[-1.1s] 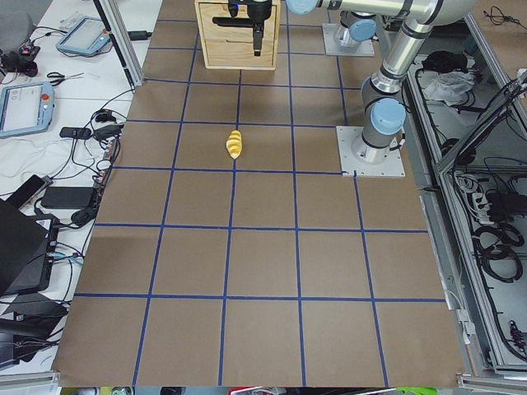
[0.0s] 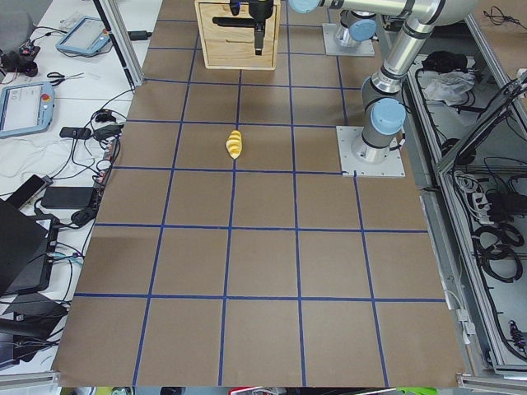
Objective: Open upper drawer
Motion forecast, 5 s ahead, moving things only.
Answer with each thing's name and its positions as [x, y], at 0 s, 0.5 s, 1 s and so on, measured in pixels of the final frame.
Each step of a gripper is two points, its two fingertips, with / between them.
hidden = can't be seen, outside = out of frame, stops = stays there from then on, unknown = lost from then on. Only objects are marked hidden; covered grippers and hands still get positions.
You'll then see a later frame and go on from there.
wooden drawer with black handle: [236, 22] [236, 22] [236, 22] [236, 22] [236, 22] [236, 22] [236, 22] [236, 23] [236, 24] [236, 30] [236, 35]
robot gripper: [259, 54]/[259, 51] [258, 56]/[258, 52] [257, 57]/[257, 54] [253, 58]/[253, 55] [248, 57]/[248, 53] [242, 50]/[242, 47] [236, 44]/[236, 41] [233, 45]/[233, 42] [233, 50]/[233, 47] [227, 61]/[227, 58] [221, 72]/[221, 68]

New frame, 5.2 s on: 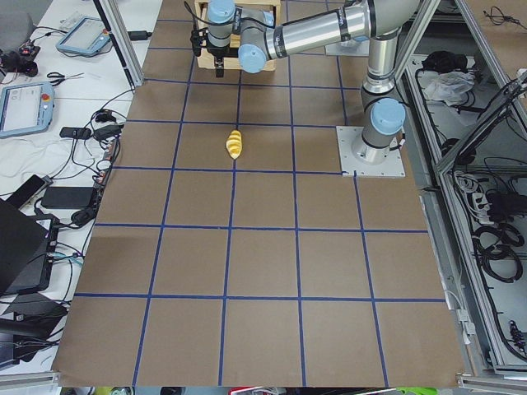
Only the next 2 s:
robot gripper: [219, 77]/[219, 73] [228, 74]/[228, 70] [237, 70]/[237, 67] [252, 60]/[252, 56] [248, 57]/[248, 54]

